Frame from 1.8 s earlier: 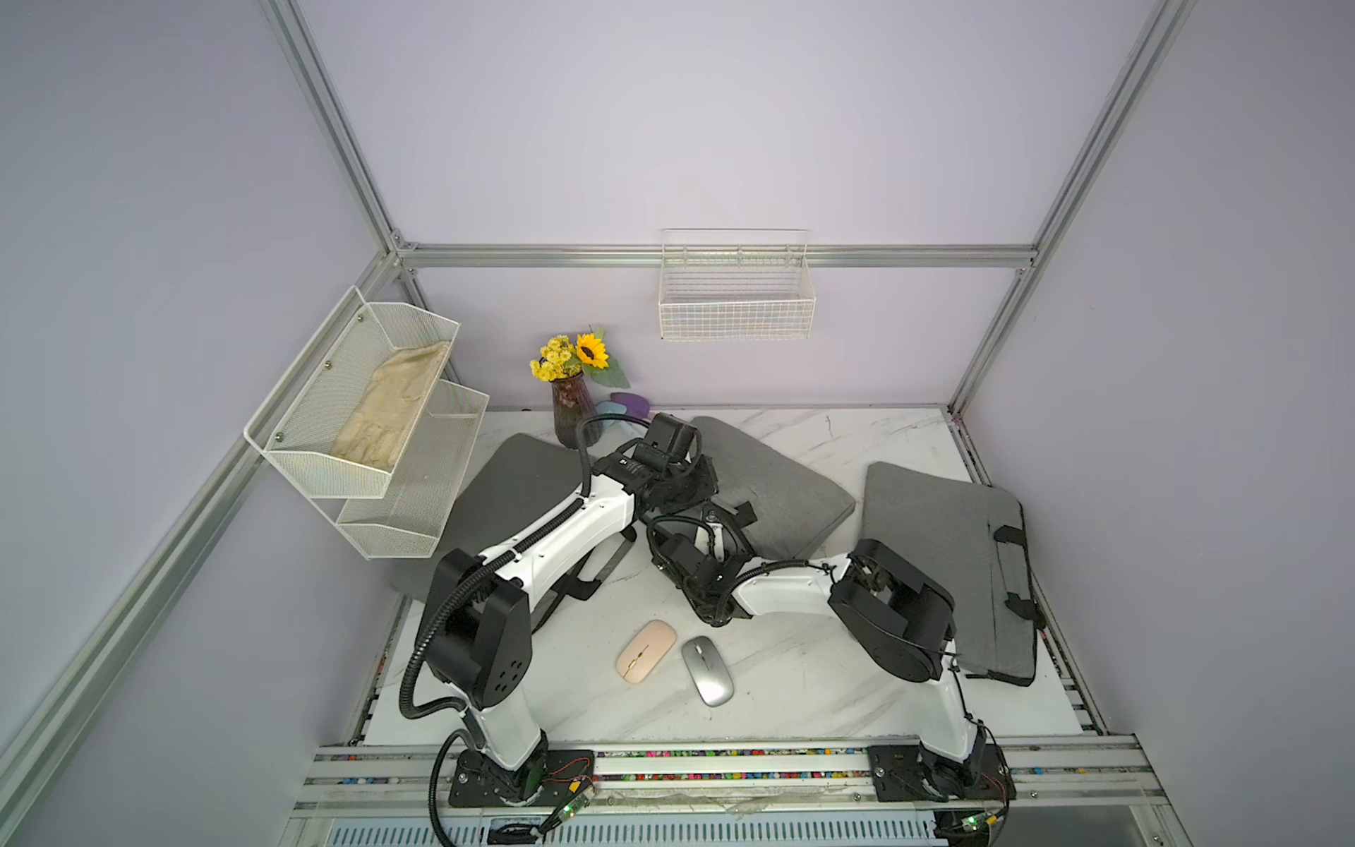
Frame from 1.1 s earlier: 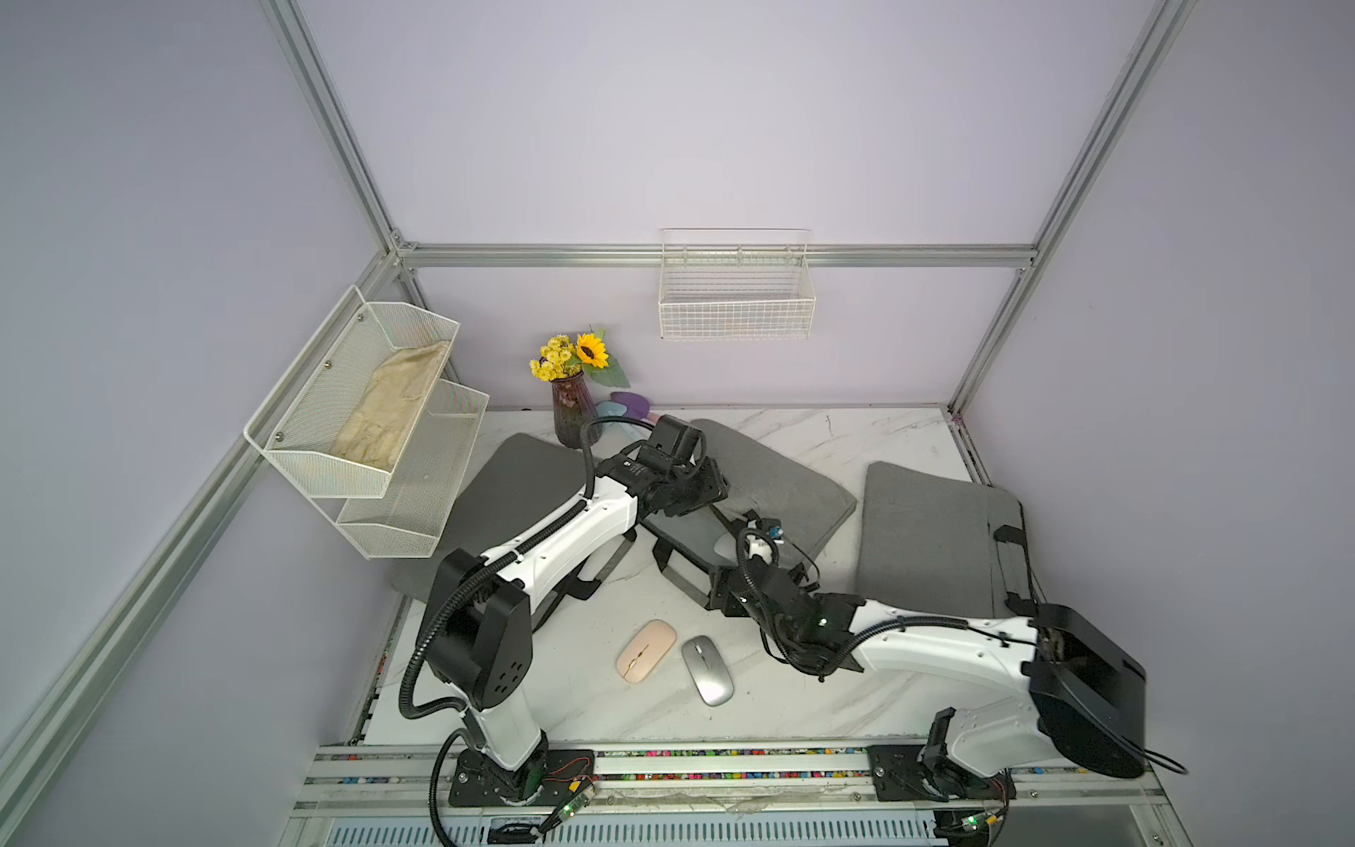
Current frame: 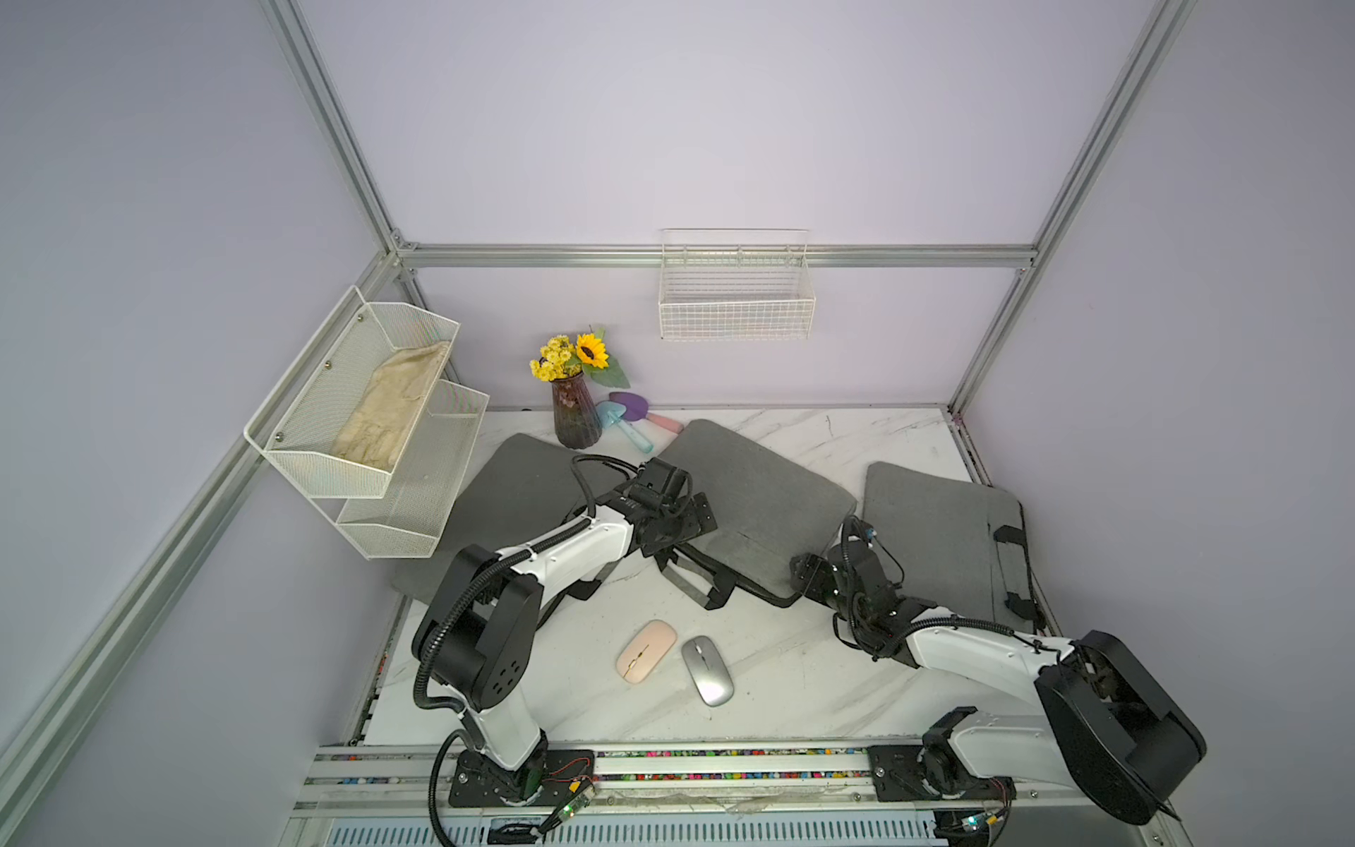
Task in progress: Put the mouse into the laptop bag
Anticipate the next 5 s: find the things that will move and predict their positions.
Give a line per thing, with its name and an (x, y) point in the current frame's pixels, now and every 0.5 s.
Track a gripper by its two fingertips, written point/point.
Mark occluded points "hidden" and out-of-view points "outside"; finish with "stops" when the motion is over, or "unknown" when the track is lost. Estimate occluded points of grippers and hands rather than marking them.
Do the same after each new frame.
grey laptop bag with black handles: (747, 510) (744, 509) (739, 504) (739, 504) (739, 504) (739, 504) (739, 504) (760, 498) (758, 493) stops
robot's left gripper: (668, 537)/(713, 519) (668, 572)/(710, 552) (682, 552)/(710, 540) (682, 552)/(711, 540) (683, 552)/(711, 539) (683, 552)/(711, 540) (699, 546)/(711, 541) (719, 539)/(723, 537) (700, 576)/(745, 557) (639, 548)/(680, 521) (650, 534)/(690, 510)
robot's right gripper: (793, 561)/(825, 574) (775, 569)/(794, 576) (757, 584)/(778, 589) (765, 591)/(785, 595) (764, 599)/(782, 602) (777, 600)/(778, 601) (775, 603)/(775, 603) (738, 618)/(739, 618) (787, 588)/(788, 588) (821, 564)/(822, 565) (817, 565)/(817, 565)

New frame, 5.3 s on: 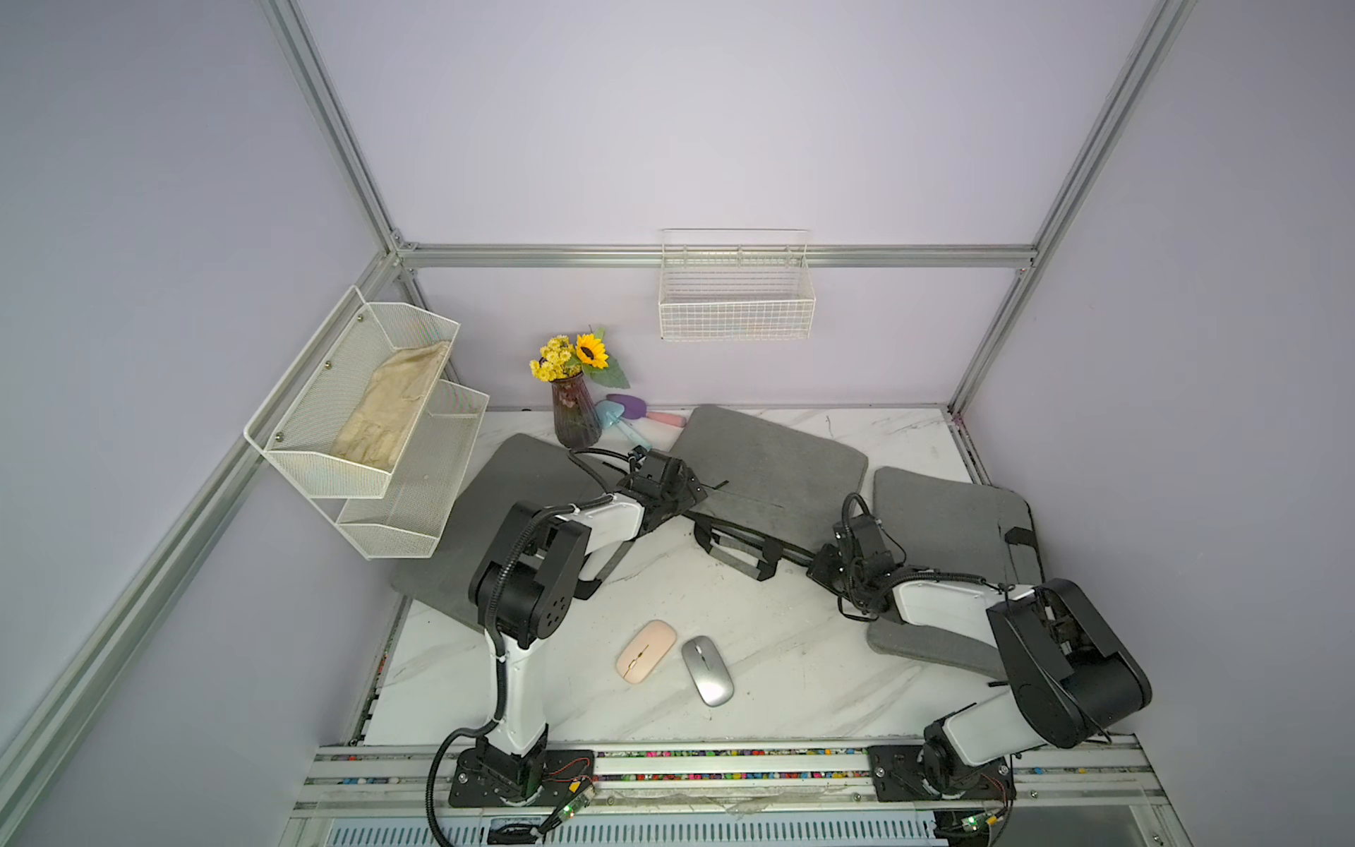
grey laptop bag with black handles: (762, 485) (754, 490) (747, 497) stops
robot's left gripper: (662, 510)/(699, 487) (675, 492)/(676, 491) (662, 510)/(664, 509) (661, 521)/(700, 497) (743, 569)/(790, 573) (764, 609)/(805, 618) (765, 609)/(802, 614) (766, 592)/(793, 594) (781, 589)/(791, 590) stops
robot's right gripper: (815, 566)/(816, 566) (791, 568)/(792, 568) (769, 584)/(770, 584) (766, 580)/(791, 589) (803, 554)/(829, 570) (790, 561)/(814, 580) (794, 570)/(795, 571) stops

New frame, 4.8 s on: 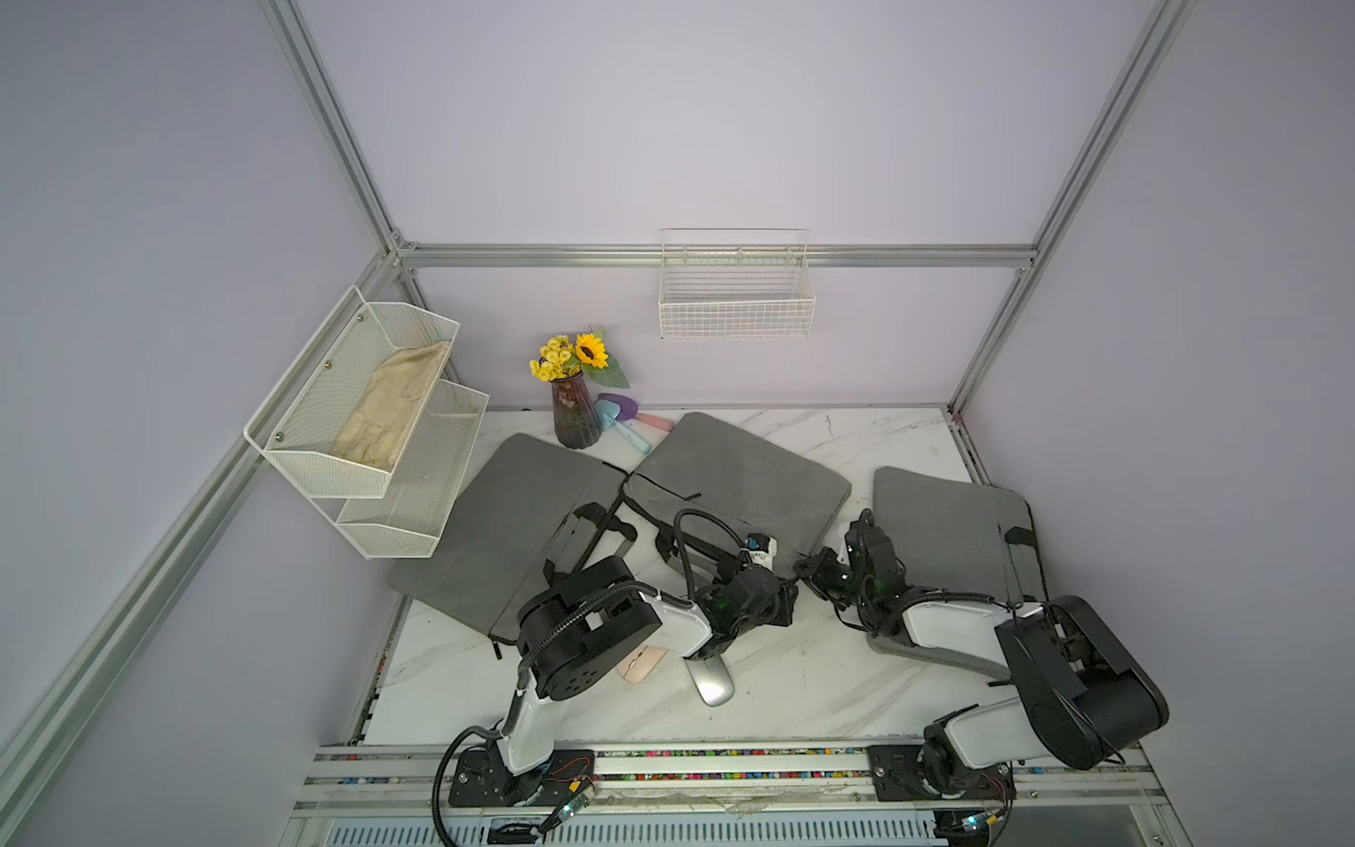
robot's left gripper: (783, 590)/(797, 592) (788, 593)/(790, 593) (781, 597)/(782, 597) (779, 601)/(791, 604) (789, 596)/(803, 599) (791, 602)/(794, 602) (791, 604)/(792, 604) (792, 604)/(793, 604) (756, 603)/(757, 603) (707, 578)/(708, 578) (659, 566)/(660, 566)

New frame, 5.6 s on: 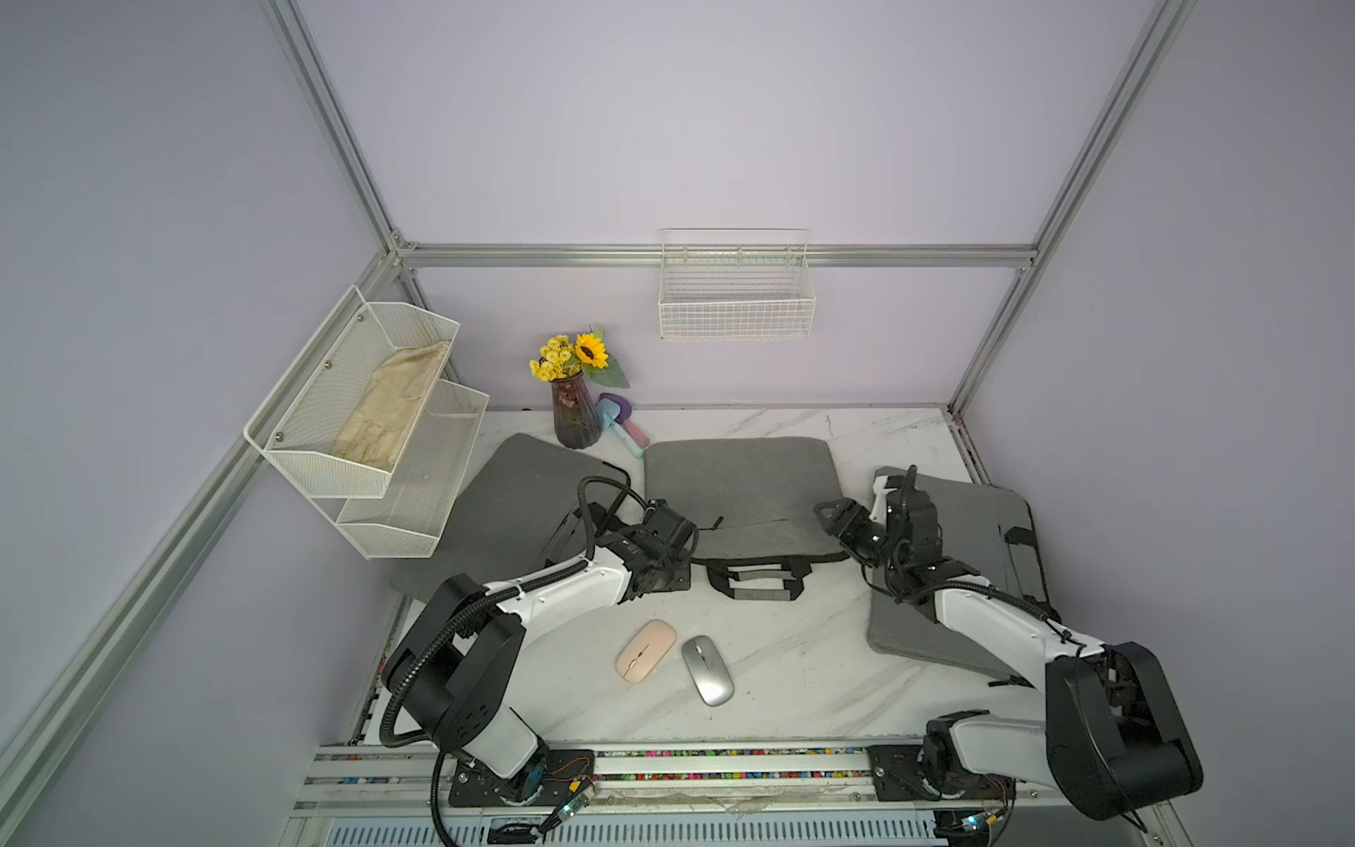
robot's left gripper: (671, 572)/(672, 572) (694, 586)/(695, 586) (718, 597)/(719, 597) (717, 591)/(718, 591) (727, 585)/(728, 586) (755, 617)/(756, 617) (770, 606)/(771, 606) (773, 604)/(774, 604) (745, 591)/(746, 591) (734, 595)/(735, 595) (731, 592)/(732, 592)
robot's right gripper: (816, 508)/(835, 526) (723, 572)/(743, 591) (729, 574)/(729, 574) (745, 564)/(746, 565) (746, 547)/(747, 547) (772, 547)/(788, 562) (764, 554)/(780, 574) (768, 567)/(769, 568) (772, 563)/(772, 563) (776, 556)/(777, 556) (778, 548)/(791, 559)

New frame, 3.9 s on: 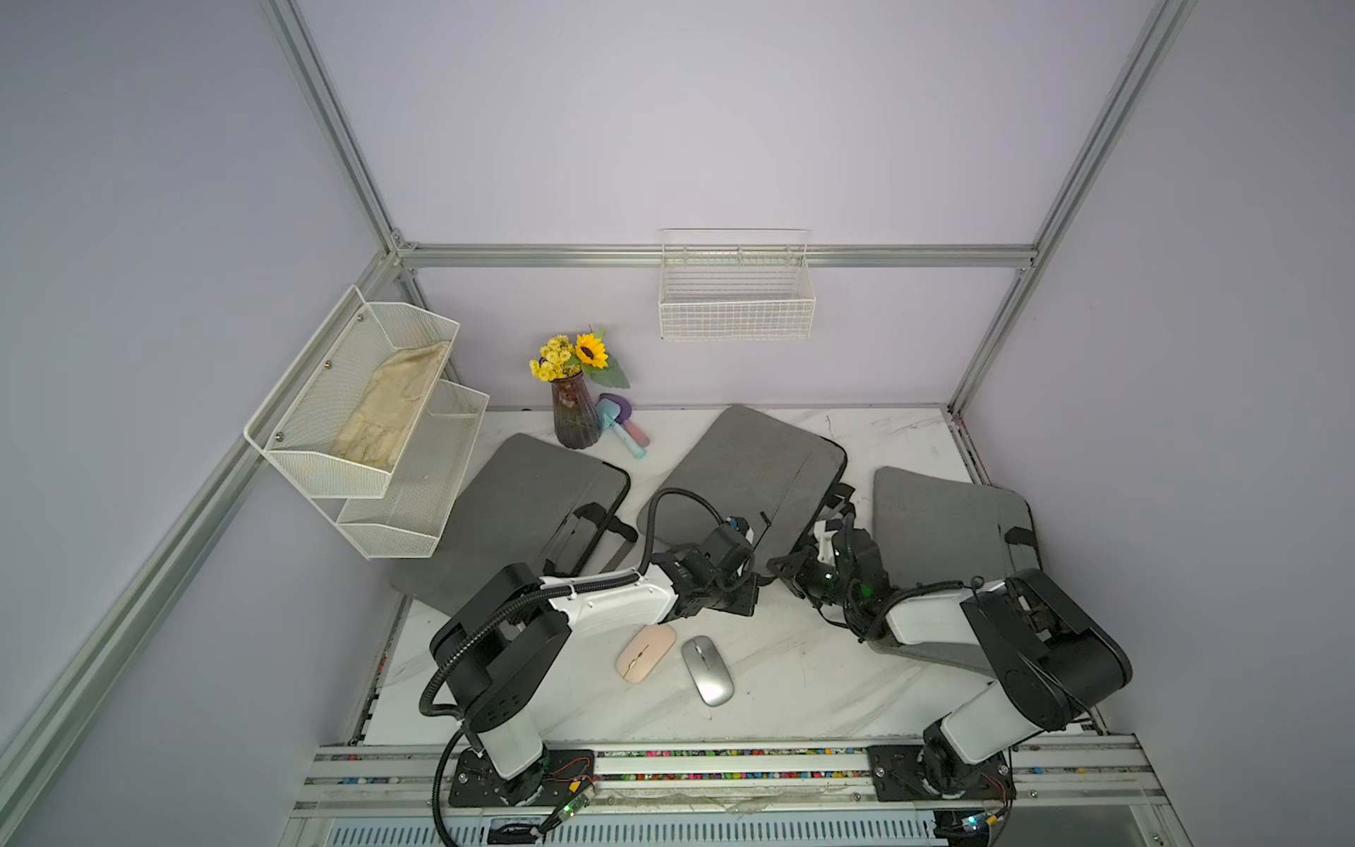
grey laptop bag with black handles: (957, 570) (957, 570) (957, 570) (957, 570) (957, 570) (957, 570) (957, 570) (933, 568) (918, 569) (906, 572) (868, 597)
robot's left gripper: (749, 592)/(750, 592) (740, 592)/(741, 593) (732, 592)/(733, 592) (748, 567)/(749, 567) (759, 553)/(760, 553) (760, 554)/(786, 554) (751, 551)/(801, 555) (801, 626)/(849, 636) (825, 606)/(867, 607) (795, 601)/(797, 601) (739, 598)/(746, 597)
robot's right gripper: (772, 563)/(772, 564) (774, 557)/(775, 558) (778, 556)/(779, 558) (804, 518)/(829, 541) (843, 526)/(871, 556) (881, 528)/(911, 565) (876, 543)/(906, 581) (839, 528)/(866, 559) (863, 530)/(894, 563) (872, 528)/(907, 560) (855, 547)/(887, 575)

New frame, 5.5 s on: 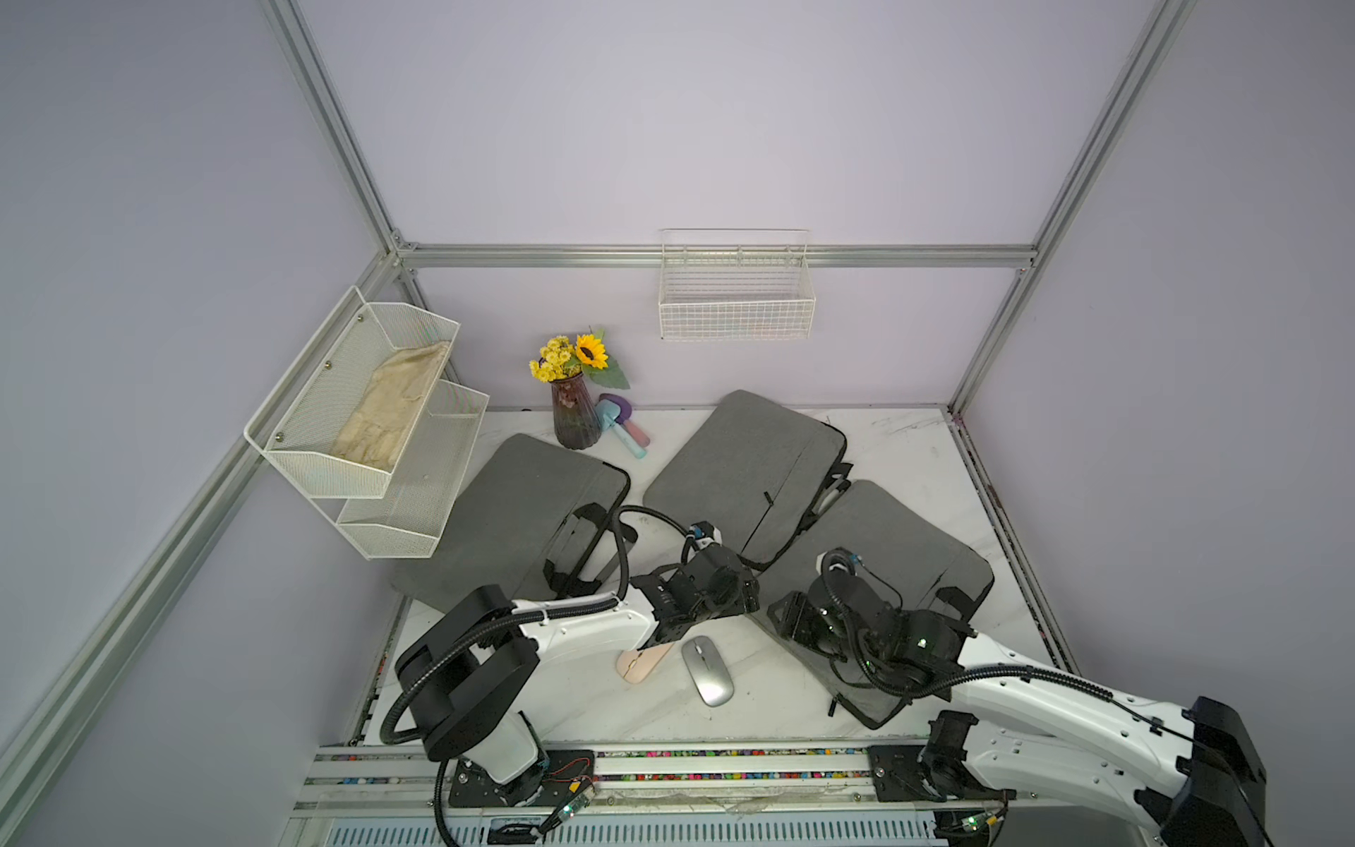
grey laptop bag with black handles: (868, 597) (868, 597) (868, 597) (868, 597) (868, 597) (868, 597) (870, 596) (879, 580) (885, 565) stops
robot's left gripper: (720, 592)/(758, 585) (685, 596)/(725, 588) (680, 599)/(721, 591) (684, 601)/(724, 593) (688, 603)/(728, 595) (690, 608)/(730, 600) (710, 613)/(751, 605) (757, 615)/(796, 608) (782, 598)/(808, 592) stops
robot's right gripper: (770, 609)/(795, 620) (770, 704)/(801, 713) (799, 707)/(828, 719) (808, 706)/(840, 722) (802, 687)/(826, 701) (804, 688)/(828, 703) (820, 694)/(843, 710) (845, 670)/(863, 687) (854, 664)/(864, 672) (855, 672)/(855, 672) (838, 664)/(839, 665)

